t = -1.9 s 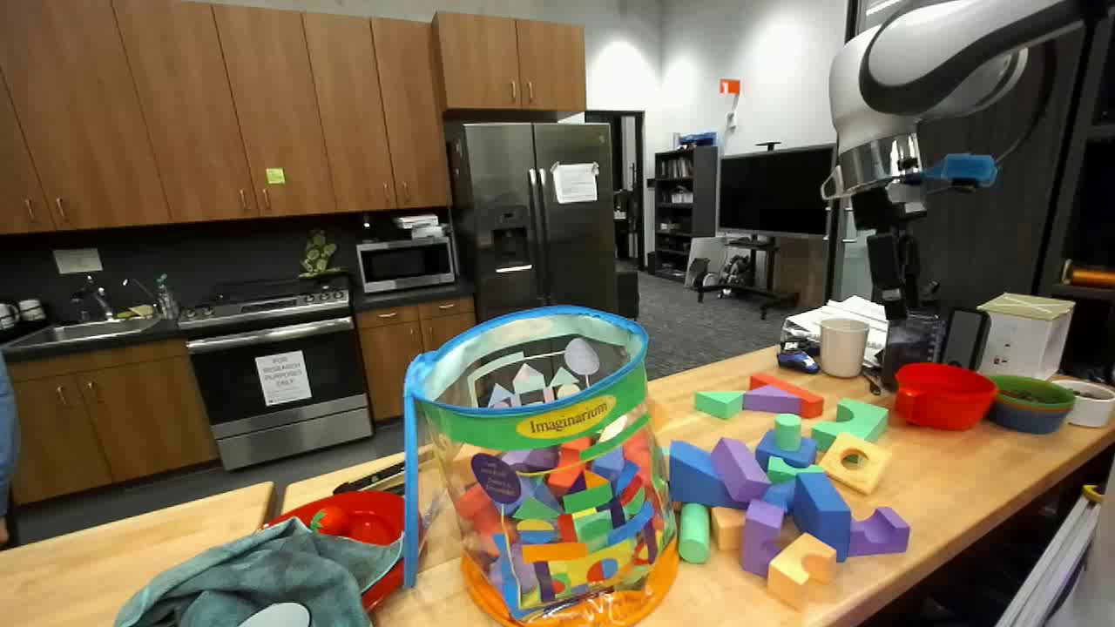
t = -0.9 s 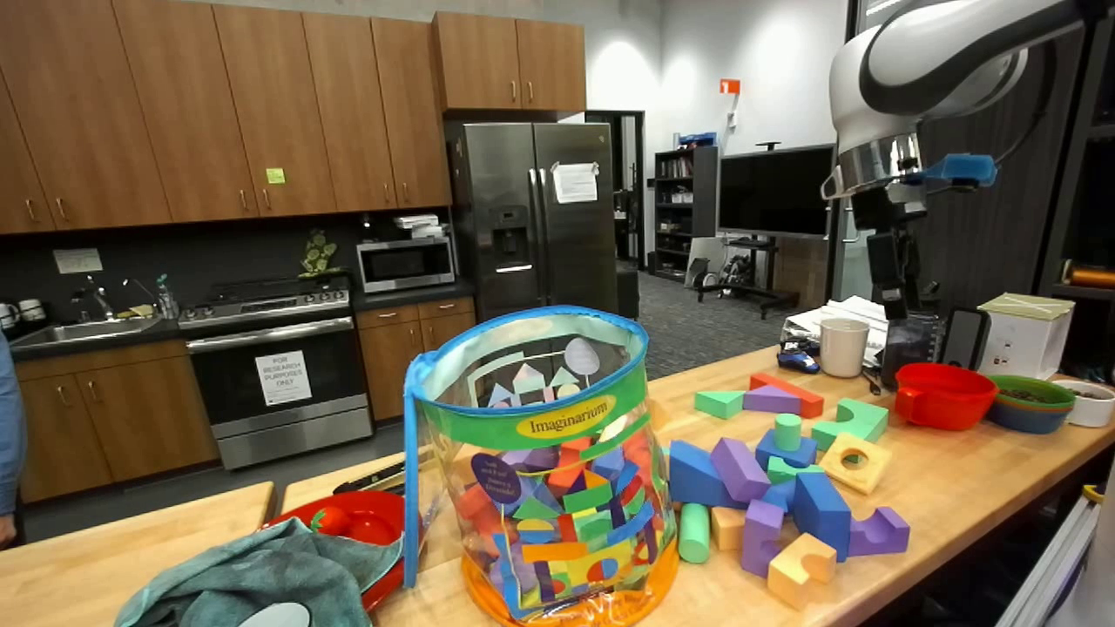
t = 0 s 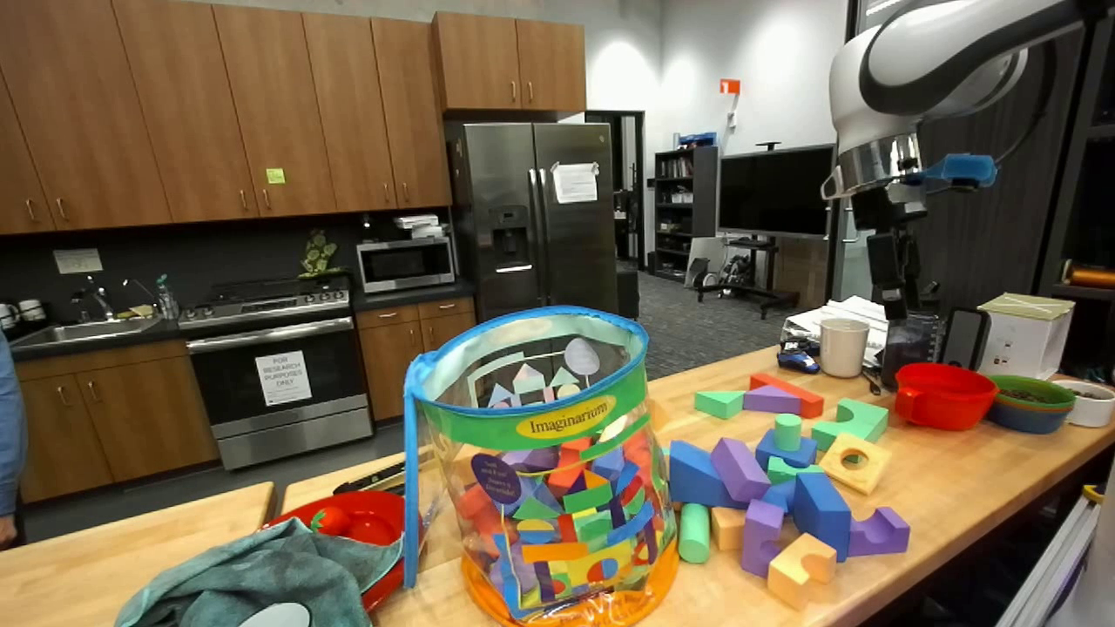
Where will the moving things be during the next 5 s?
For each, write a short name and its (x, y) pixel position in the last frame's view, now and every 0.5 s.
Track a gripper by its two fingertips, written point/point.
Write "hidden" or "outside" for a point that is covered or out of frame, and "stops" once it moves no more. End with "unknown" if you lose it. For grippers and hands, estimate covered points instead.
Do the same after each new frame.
gripper: (909, 310)/(897, 321) (910, 312)/(898, 323) (917, 306)/(907, 323) (876, 297)/(875, 324) (814, 287)/(810, 313) (757, 277)/(750, 297) (707, 273)/(704, 290) (671, 281)/(677, 299) (634, 280)/(637, 299) (591, 284)/(586, 316) (571, 297)/(567, 329)

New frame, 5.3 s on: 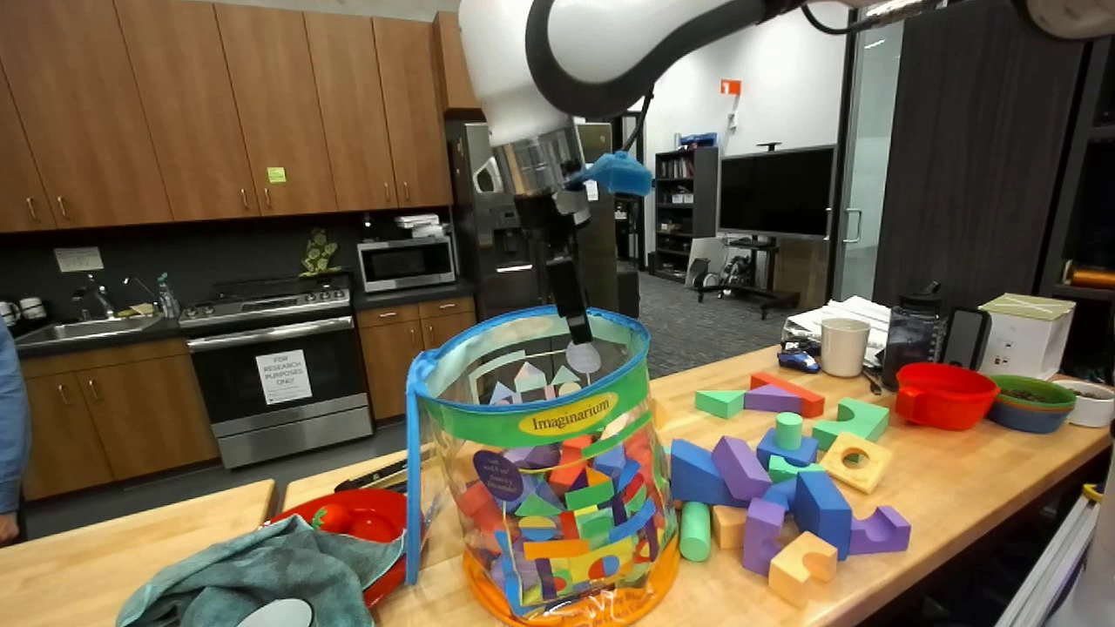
gripper: (583, 310)/(584, 341) (585, 322)/(594, 353) (546, 341)/(553, 376) (545, 355)/(544, 394) (553, 358)/(545, 398) (556, 353)/(544, 392) (556, 358)/(541, 397) (554, 367)/(537, 407) (556, 377)/(539, 419) (556, 384)/(540, 426) (555, 387)/(539, 430)

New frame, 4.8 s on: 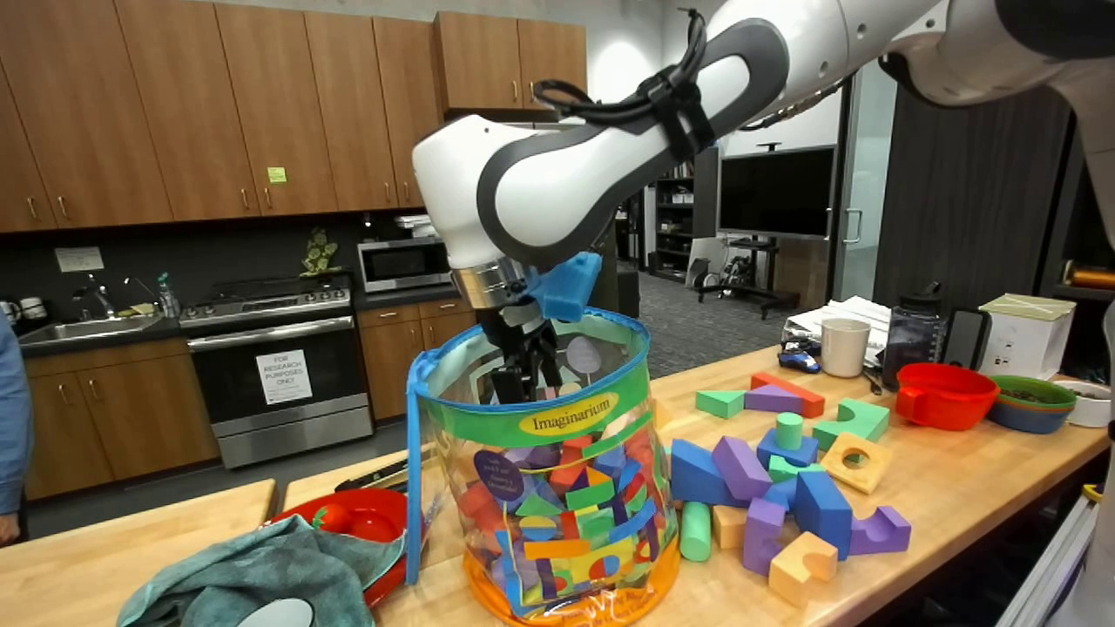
gripper: (556, 386)/(539, 429) (554, 388)/(537, 432) (553, 390)/(537, 433) (554, 391)/(538, 436) (558, 393)/(543, 439) (559, 396)/(544, 442) (559, 396)/(544, 442) (561, 396)/(548, 442) (560, 402)/(545, 448) (560, 406)/(545, 452) (558, 411)/(544, 458)

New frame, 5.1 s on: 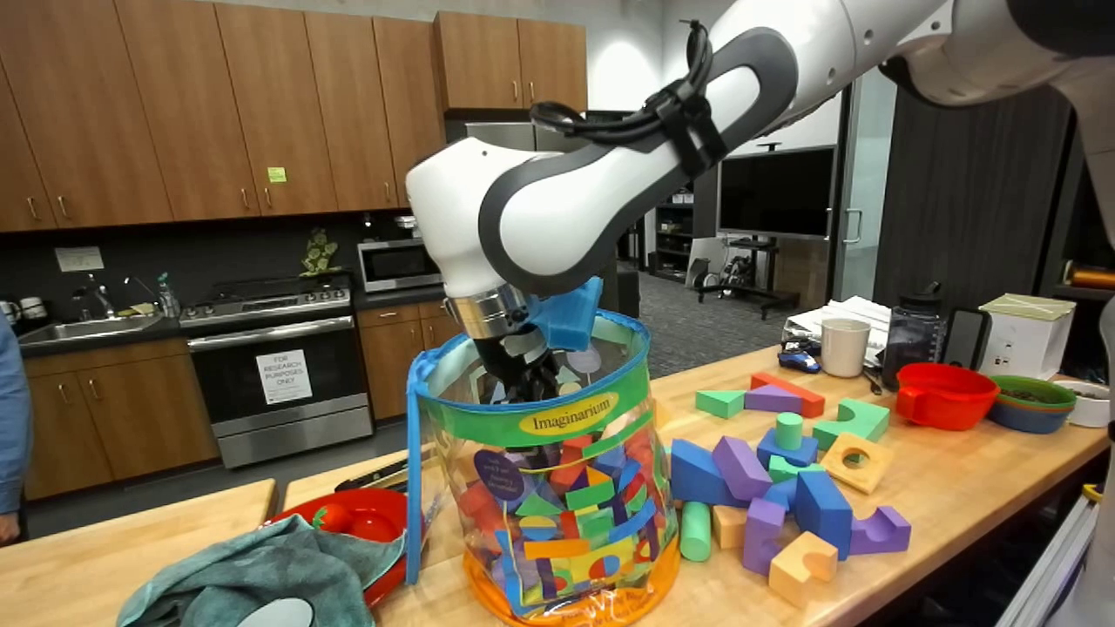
gripper: (557, 415)/(543, 463) (554, 425)/(545, 475) (546, 394)/(537, 441) (564, 377)/(553, 420) (547, 412)/(524, 458) (549, 424)/(523, 474) (575, 411)/(548, 461) (548, 388)/(512, 429) (552, 364)/(514, 402) (599, 355)/(566, 396) (587, 384)/(559, 430)

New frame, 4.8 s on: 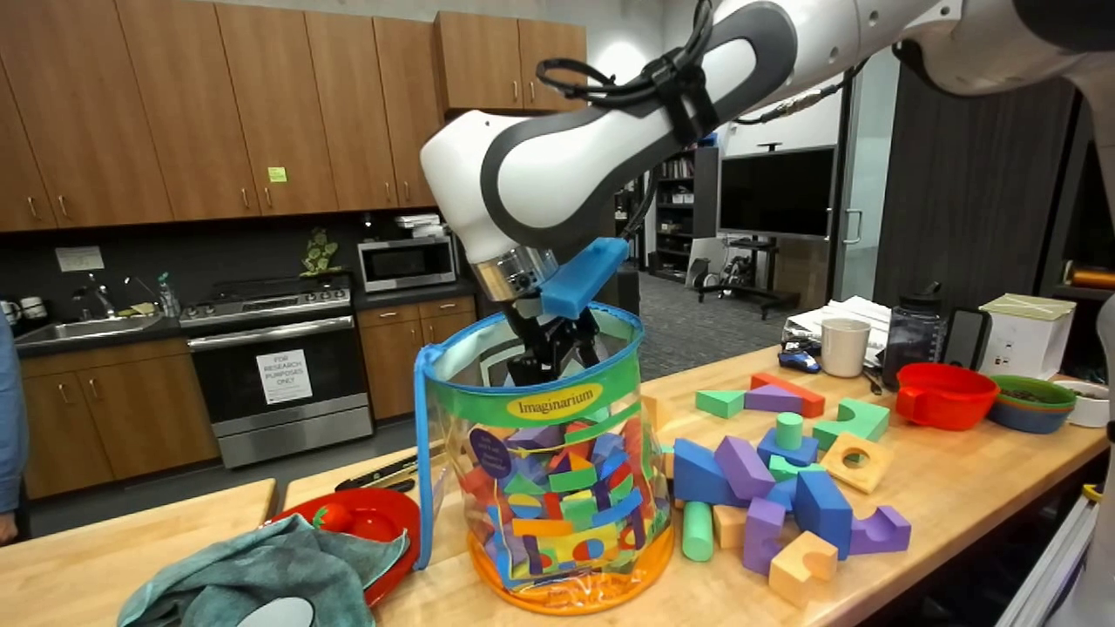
purple triangular foam block: (538, 441) (538, 441) (538, 441) (538, 441) (538, 441) (538, 441) (538, 441) (538, 441) (538, 441) (548, 435) (558, 428)
gripper: (596, 373)/(566, 417) (580, 392)/(551, 437) (568, 393)/(539, 433) (538, 397)/(513, 435) (549, 404)/(526, 441) (557, 409)/(536, 447) (560, 412)/(542, 452) (539, 417)/(526, 459) (529, 422)/(515, 464) (544, 418)/(531, 459) (553, 416)/(544, 450)

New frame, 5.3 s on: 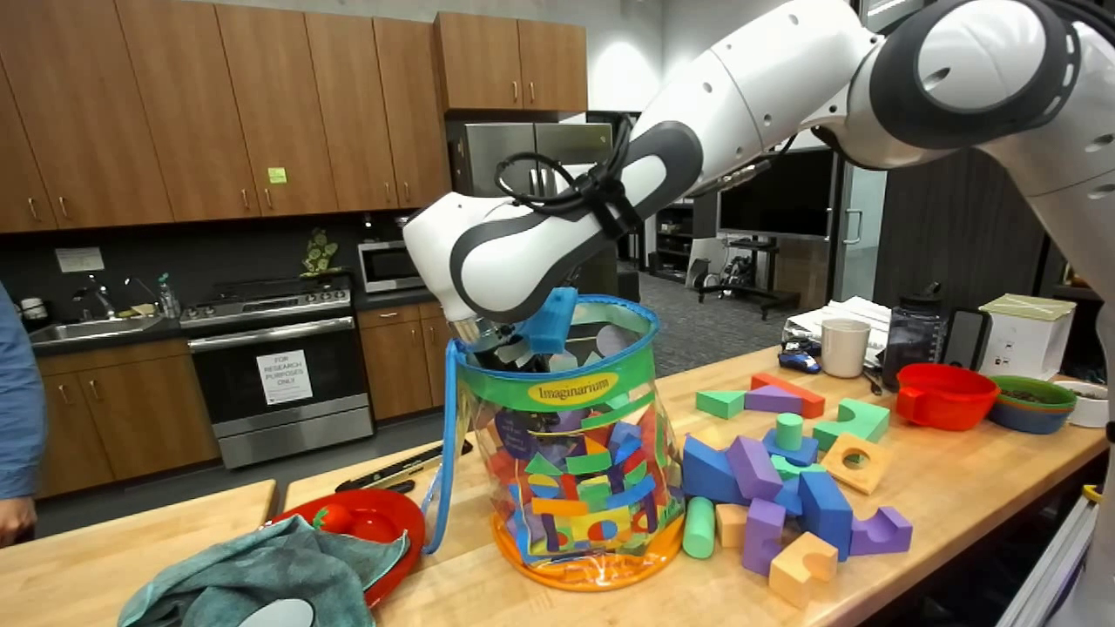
purple triangular foam block: (564, 425) (561, 421) (560, 421) (555, 417) (545, 406) (538, 393) (536, 370) (535, 348) (536, 336) (541, 307) (545, 275)
gripper: (555, 421)/(550, 440) (550, 425)/(550, 427) (545, 421)/(545, 423) (530, 404)/(529, 405) (523, 364)/(522, 365) (521, 353)/(520, 354) (518, 322)/(516, 323) (521, 301)/(520, 302) (523, 290)/(521, 291) (525, 241)/(523, 242) (528, 214)/(526, 215)

